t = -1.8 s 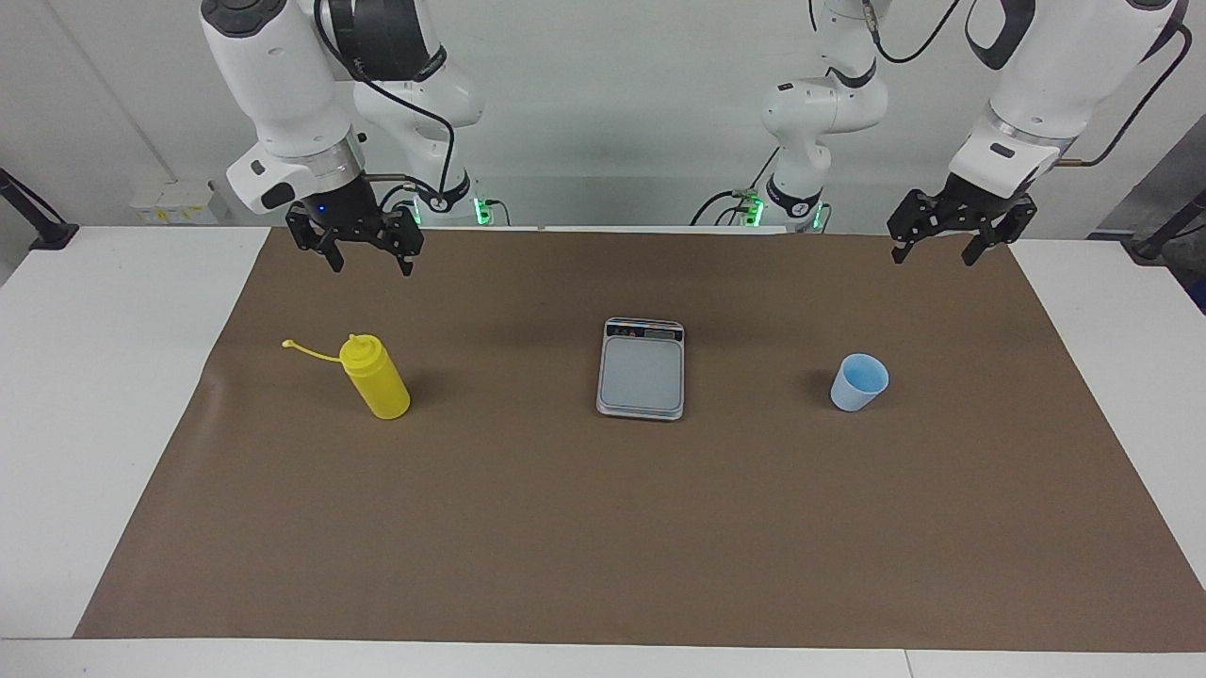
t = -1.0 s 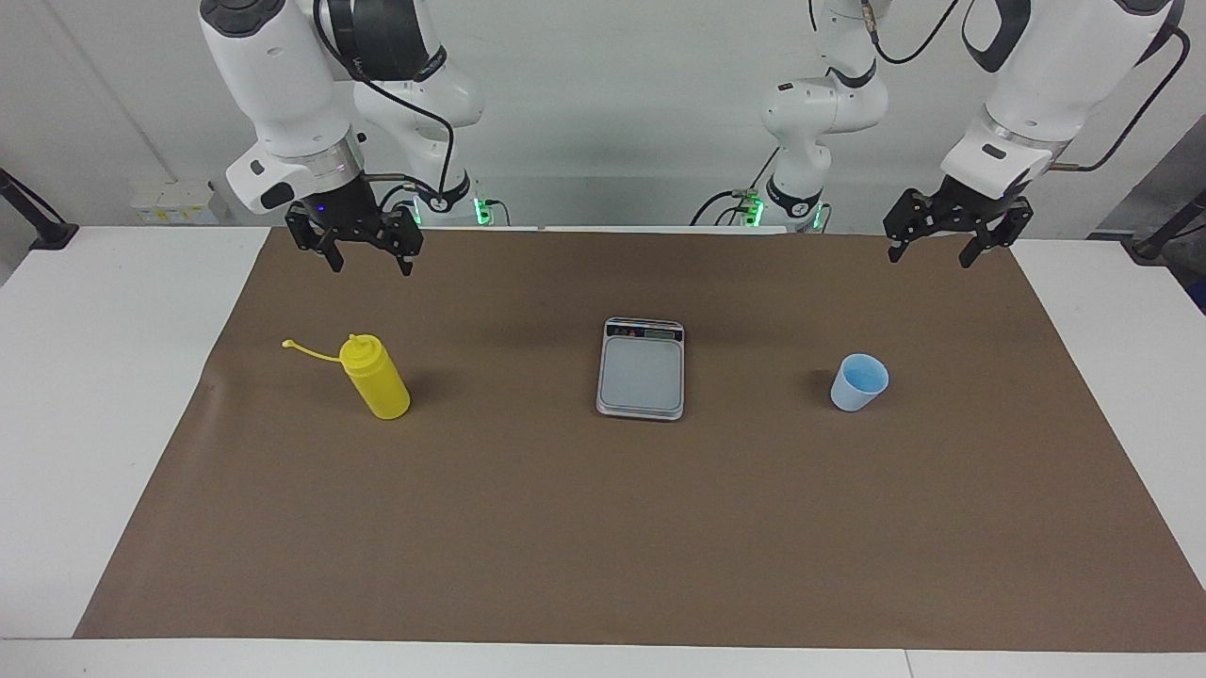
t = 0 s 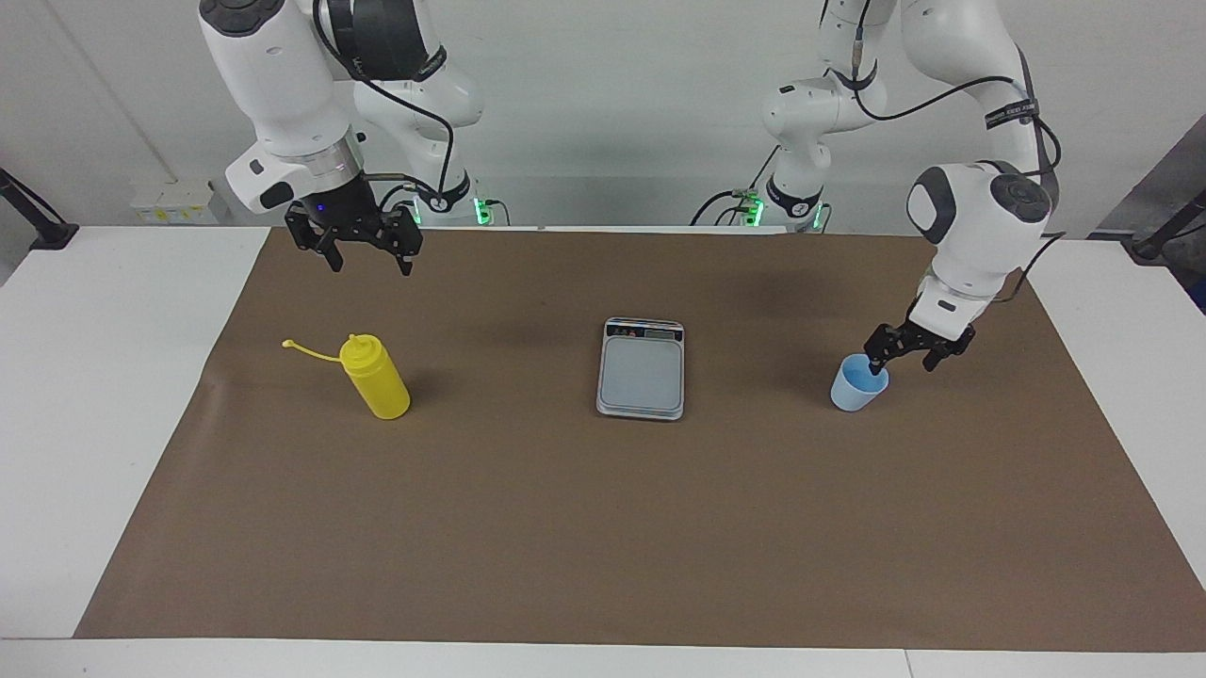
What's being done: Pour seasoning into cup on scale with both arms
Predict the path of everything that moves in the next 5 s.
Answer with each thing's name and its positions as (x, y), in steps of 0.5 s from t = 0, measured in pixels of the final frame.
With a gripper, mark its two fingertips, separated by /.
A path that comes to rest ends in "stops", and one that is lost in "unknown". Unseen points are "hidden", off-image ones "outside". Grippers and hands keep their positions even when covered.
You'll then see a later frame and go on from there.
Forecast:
blue plastic cup: (859, 382) (859, 382) (868, 385) (872, 383) (839, 369) (699, 339) (647, 344) (633, 352) (633, 361) stops
robot's left gripper: (877, 373)/(927, 368) (860, 386)/(904, 379) (876, 388)/(882, 387) (894, 384)/(896, 383) (837, 358)/(839, 358) (708, 337)/(710, 337) (661, 350)/(663, 349) (651, 357)/(652, 357) (649, 363)/(651, 363) (650, 366)/(654, 365) (666, 367)/(708, 362)
robot's right gripper: (341, 267)/(405, 270) (337, 267)/(401, 271) (325, 267)/(388, 272) (324, 267)/(387, 272) (324, 267)/(387, 272) (324, 267)/(387, 272) (322, 267)/(385, 273) (311, 267)/(373, 274) (314, 267)/(376, 274) (315, 268)/(378, 274) (286, 284)/(351, 277)

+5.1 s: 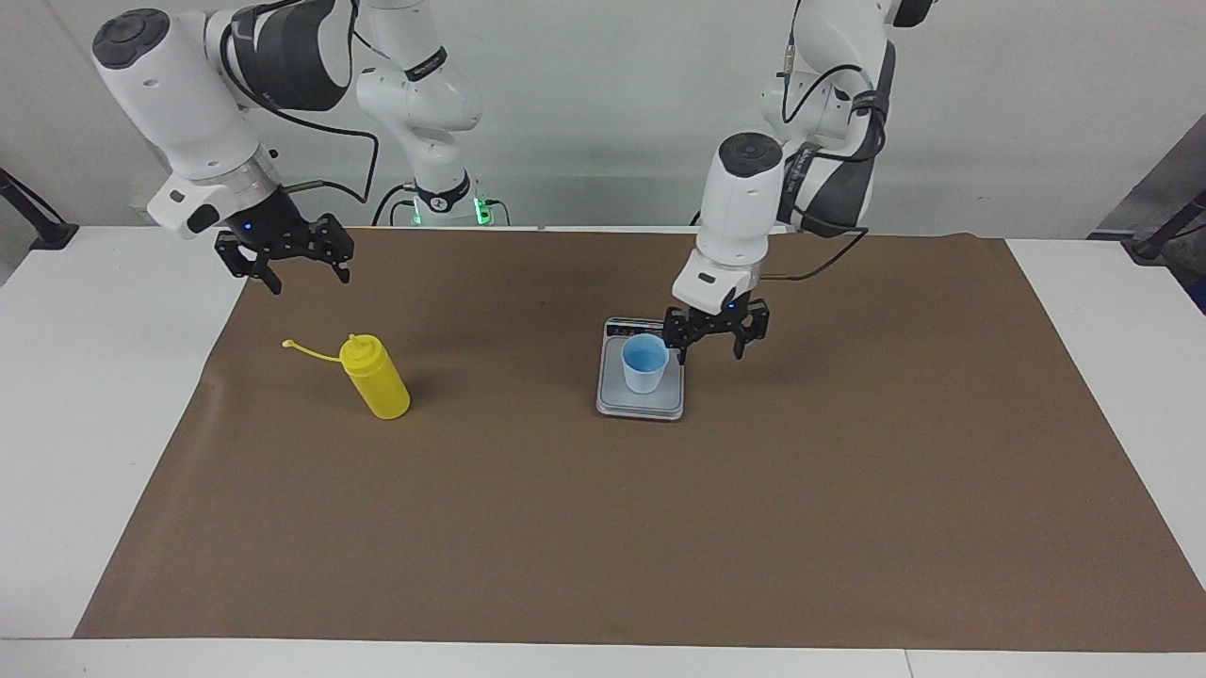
yellow squeeze bottle: (375, 377) (375, 377) (375, 377) (375, 377) (376, 377) (390, 382) (415, 390) (445, 393) (481, 387) (511, 378) (529, 375)
robot's left gripper: (688, 362)/(741, 356) (805, 341)/(865, 334) (891, 299)/(958, 298) (911, 277)/(978, 278) (914, 273)/(982, 275) (914, 273)/(982, 275) (914, 273)/(982, 275) (914, 273)/(982, 275) (912, 272)/(981, 275) (911, 273)/(979, 275) (923, 274)/(990, 275)
robot's right gripper: (280, 289)/(343, 279) (261, 317)/(317, 292) (273, 352)/(319, 316) (311, 372)/(349, 333) (353, 391)/(387, 350) (375, 404)/(409, 366) (410, 413)/(432, 386) (452, 416)/(473, 389) (489, 407)/(505, 381) (511, 395)/(523, 370) (518, 399)/(521, 375)

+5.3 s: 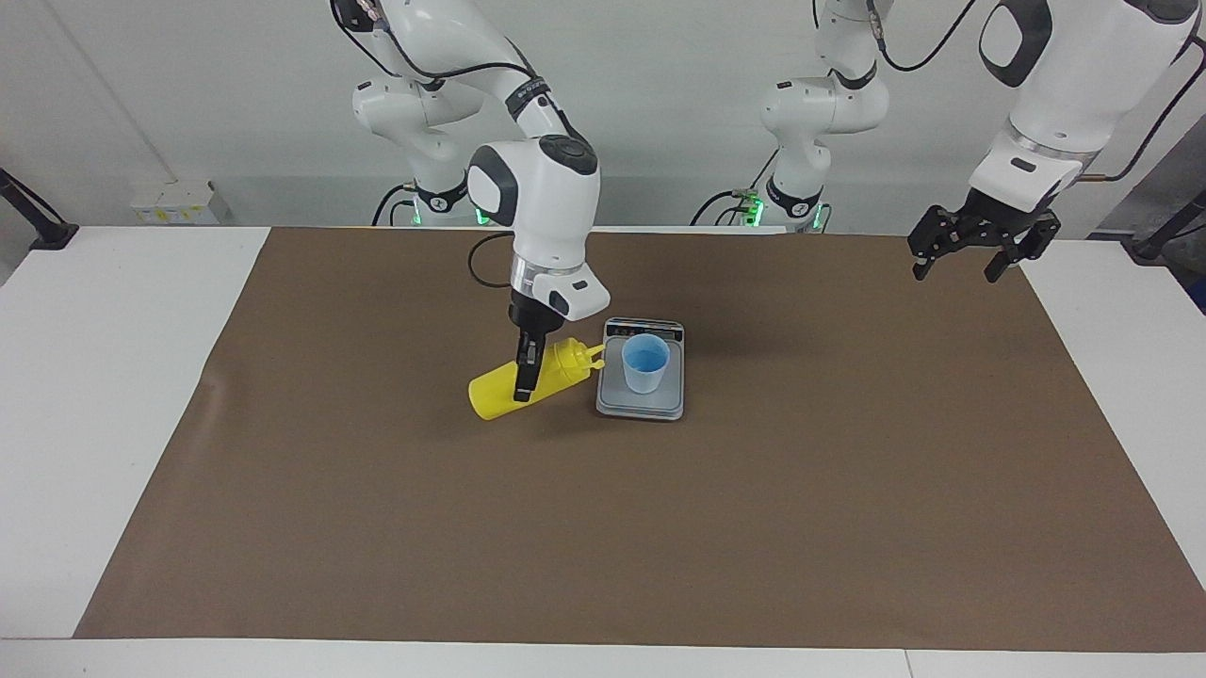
yellow squeeze bottle: (531, 379) (560, 381) (584, 381) (591, 376) (591, 370) (555, 370) (518, 359) (495, 357) (476, 361) (448, 367) (418, 373)
robot's right gripper: (534, 400)/(531, 379) (577, 397)/(560, 383) (589, 390)/(567, 385) (605, 374)/(582, 375) (604, 373)/(582, 375) (552, 378)/(539, 378) (509, 371)/(512, 364) (474, 375)/(494, 359) (461, 381)/(484, 359) (437, 390)/(461, 365) (412, 395)/(433, 369)

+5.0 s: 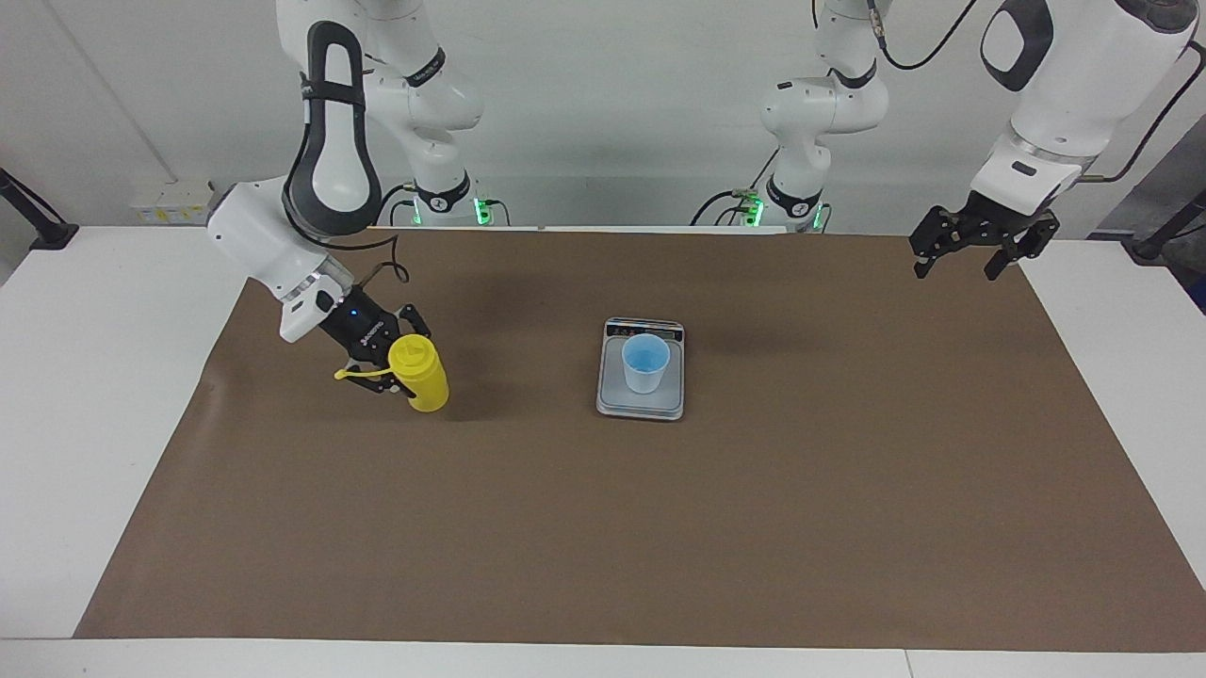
robot's right gripper: (412, 395)/(433, 369) (403, 394)/(423, 370) (390, 397)/(422, 358) (383, 396)/(418, 354) (344, 384)/(378, 343) (287, 370)/(325, 330) (316, 341)/(362, 302) (369, 310)/(428, 283) (355, 297)/(425, 286) (318, 283)/(385, 287) (325, 272)/(389, 279)

